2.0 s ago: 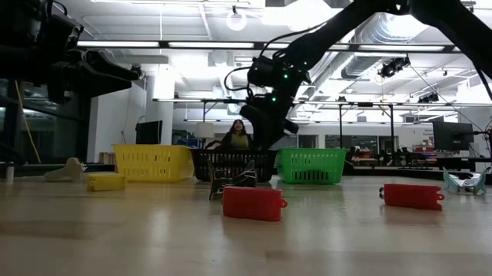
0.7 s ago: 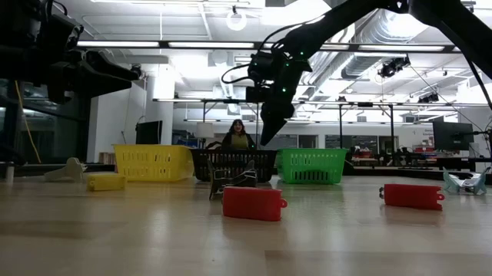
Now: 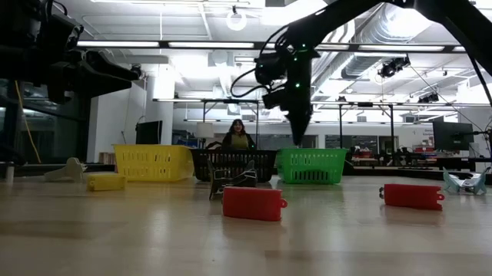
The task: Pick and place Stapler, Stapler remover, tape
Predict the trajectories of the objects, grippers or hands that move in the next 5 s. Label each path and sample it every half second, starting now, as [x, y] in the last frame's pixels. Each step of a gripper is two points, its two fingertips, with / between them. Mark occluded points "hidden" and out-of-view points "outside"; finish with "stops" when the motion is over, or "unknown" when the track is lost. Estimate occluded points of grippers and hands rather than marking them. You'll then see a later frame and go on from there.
robot's right gripper: [300, 145]/[301, 144] [334, 126]/[336, 126] [340, 100]/[343, 98] [379, 136]/[377, 135] [447, 139]/[427, 141] [471, 147]/[439, 148] [481, 147]/[433, 145] [481, 161]/[432, 157] outside/[442, 170] outside/[445, 173] outside/[445, 178]

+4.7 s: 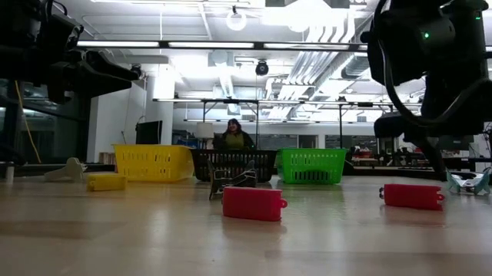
light blue staple remover: [468, 182] [469, 183] [469, 183] [454, 178] [430, 164] [401, 148] [367, 132] [345, 128] [316, 121] [263, 84] [231, 75]
robot's left gripper: [138, 79]/[131, 87] [138, 79]/[131, 87] [138, 79]/[131, 87] [138, 79]/[131, 87] [138, 79]/[131, 87] [138, 78]/[131, 87] [138, 79]/[131, 87] [138, 79]/[131, 86] [138, 77]/[132, 85] [156, 72]/[151, 85] [204, 63]/[199, 73]
robot's right gripper: outside/[446, 178] outside/[455, 187] outside/[455, 188] [480, 189]/[455, 186] [446, 174]/[432, 171] [414, 152]/[404, 148] [380, 141]/[374, 136] [353, 138]/[350, 133] [321, 132]/[319, 127] [260, 97]/[261, 94] [225, 86]/[226, 83]

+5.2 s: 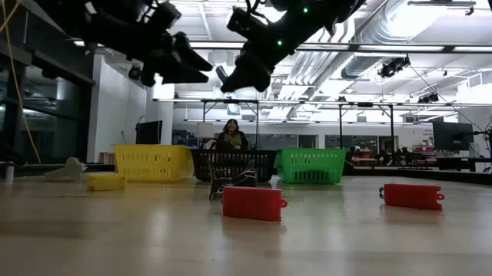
light blue staple remover: [224, 77] [221, 74] [219, 71] [218, 71] [218, 70] [217, 69] [217, 68] [217, 76] [198, 103] hidden hidden
robot's left gripper: [214, 70]/[210, 80] [222, 64]/[219, 72] [222, 63]/[219, 69] [222, 61]/[220, 64] [222, 61]/[221, 63] [223, 59]/[221, 62] [222, 59]/[221, 61] [222, 61]/[221, 64] [208, 91]/[208, 95] [175, 128]/[175, 131] [173, 150]/[174, 153]
robot's right gripper: [221, 88]/[223, 85] [216, 83]/[218, 80] [214, 81]/[216, 78] [214, 80]/[216, 78] [214, 80]/[216, 78] [212, 78]/[214, 75] [210, 75]/[212, 72] [211, 75]/[215, 71] [239, 95]/[246, 89] [250, 108]/[257, 102] [259, 114]/[265, 108]

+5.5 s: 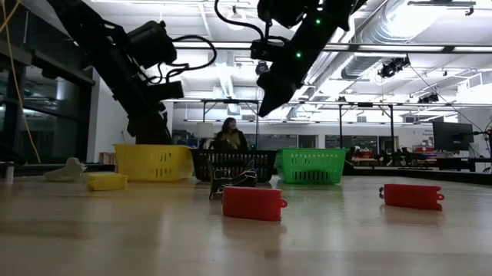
beige staple remover: [67, 171] [67, 171] [67, 171] [67, 171] [67, 171] [67, 171] [67, 171] [69, 171] [71, 171] [71, 171] [79, 170]
robot's left gripper: [174, 147]/[175, 154] [151, 131]/[147, 138] [93, 131]/[84, 137] [67, 127]/[56, 134] [68, 133]/[58, 139] [70, 134]/[63, 138] [69, 146]/[60, 155] [70, 160]/[62, 171] [73, 172]/[65, 181] [74, 174]/[70, 182] [75, 176]/[73, 179]
robot's right gripper: [261, 116]/[267, 110] [269, 121]/[274, 115] [270, 122]/[275, 115] [273, 124]/[277, 117] [274, 124]/[278, 117] [274, 124]/[278, 117] [285, 129]/[287, 121] [290, 131]/[291, 123] stops

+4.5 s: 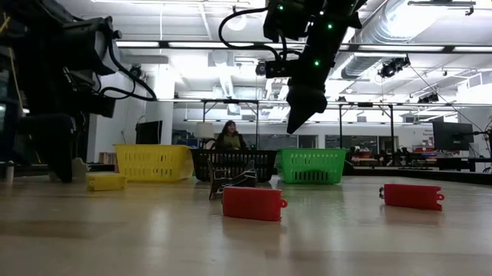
beige staple remover: [71, 171] [79, 170] [101, 152] [123, 134] [144, 122] [158, 135] [164, 143] hidden hidden hidden hidden
robot's left gripper: [74, 174]/[70, 182] [75, 176]/[73, 179] [77, 174]/[74, 177] [120, 134]/[118, 136] [151, 122]/[148, 125] [160, 142]/[159, 145] [167, 143]/[164, 146] [168, 140]/[163, 146] [166, 108]/[163, 118] [162, 103]/[159, 115] [190, 88]/[188, 98]
robot's right gripper: [289, 132]/[290, 125] [290, 133]/[290, 126] [290, 134]/[290, 127] [290, 134]/[290, 127] [289, 133]/[290, 126] [288, 134]/[289, 127] [288, 134]/[289, 127] [287, 134]/[288, 127] [258, 116]/[262, 113] [241, 109]/[249, 109] [263, 105]/[270, 103]

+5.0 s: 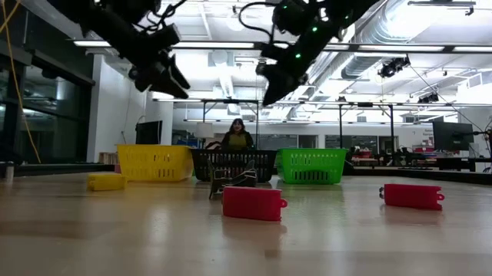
robot's left gripper: [190, 88]/[188, 98] [219, 112]/[215, 118] [229, 139]/[218, 145] [231, 152]/[217, 156] [226, 160]/[212, 163] [227, 169]/[212, 172] [222, 173]/[208, 176] [215, 174]/[210, 175] [212, 155]/[207, 156] [192, 133]/[187, 132] [182, 124]/[176, 121]
robot's right gripper: [263, 105]/[270, 103] [296, 114]/[300, 112] [319, 129]/[321, 127] [348, 130]/[350, 129] [362, 120]/[364, 121] stops

